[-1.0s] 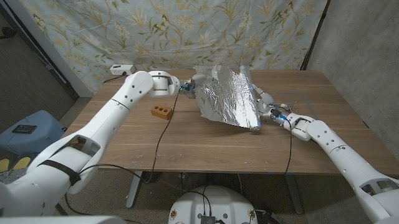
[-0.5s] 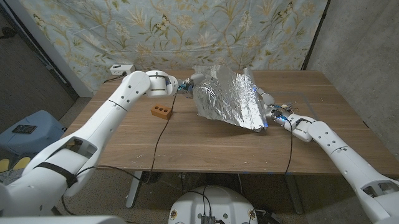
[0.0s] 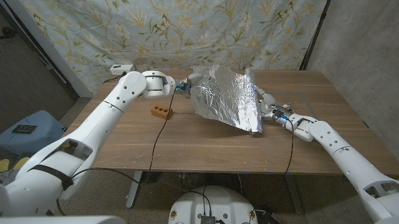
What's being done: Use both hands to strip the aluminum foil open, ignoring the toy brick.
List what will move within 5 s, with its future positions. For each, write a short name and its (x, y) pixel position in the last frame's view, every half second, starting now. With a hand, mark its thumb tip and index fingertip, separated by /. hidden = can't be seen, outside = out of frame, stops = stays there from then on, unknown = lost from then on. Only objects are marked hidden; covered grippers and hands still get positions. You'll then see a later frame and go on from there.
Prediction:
left robot hand: (203, 76)/(207, 81) (201, 75)/(205, 80) (198, 74)/(202, 79) (196, 74)/(199, 79) (193, 73)/(196, 79) (189, 73)/(193, 79) (186, 73)/(190, 79) (182, 74)/(186, 80) (179, 75)/(184, 81) (177, 75)/(181, 81) (175, 76)/(180, 82)

